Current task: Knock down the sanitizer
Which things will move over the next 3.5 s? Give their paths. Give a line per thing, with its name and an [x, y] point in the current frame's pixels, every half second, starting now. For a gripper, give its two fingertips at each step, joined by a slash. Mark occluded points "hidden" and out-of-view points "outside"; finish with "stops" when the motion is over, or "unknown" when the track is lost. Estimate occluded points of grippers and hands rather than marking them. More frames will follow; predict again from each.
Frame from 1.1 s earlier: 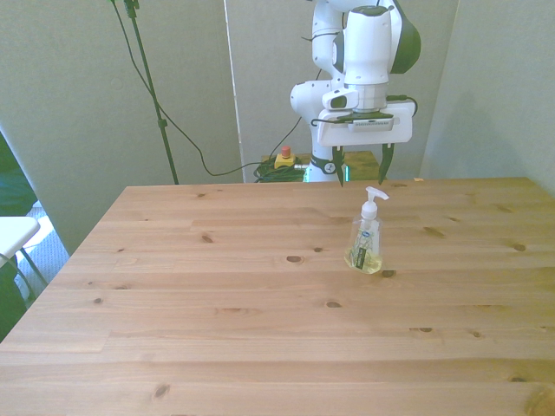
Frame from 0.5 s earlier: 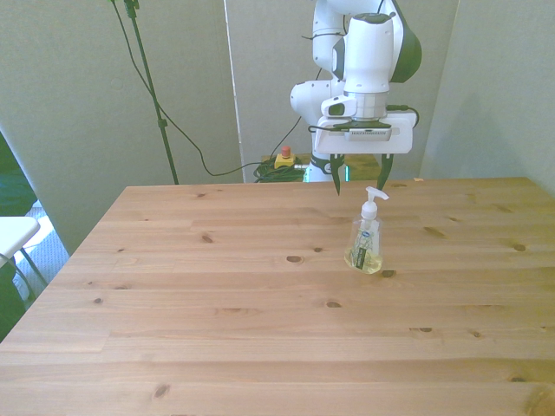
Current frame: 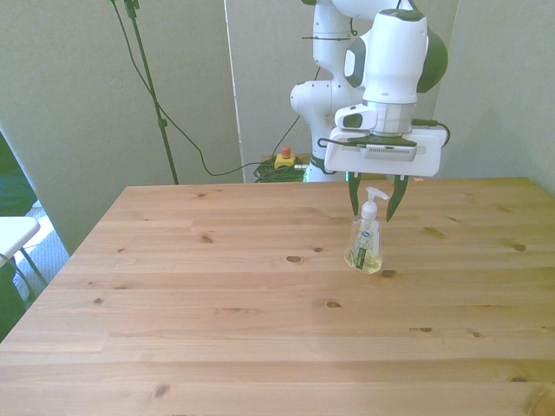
clear sanitizer pump bottle: [366, 238] [360, 262] [354, 287] [349, 306] stops
robot gripper: [356, 218]/[387, 222] [355, 237]/[375, 239] [353, 255]/[364, 257] [351, 271]/[354, 272] [355, 263]/[359, 264] [369, 238]/[373, 239] [373, 228]/[385, 230] [368, 228]/[391, 230]

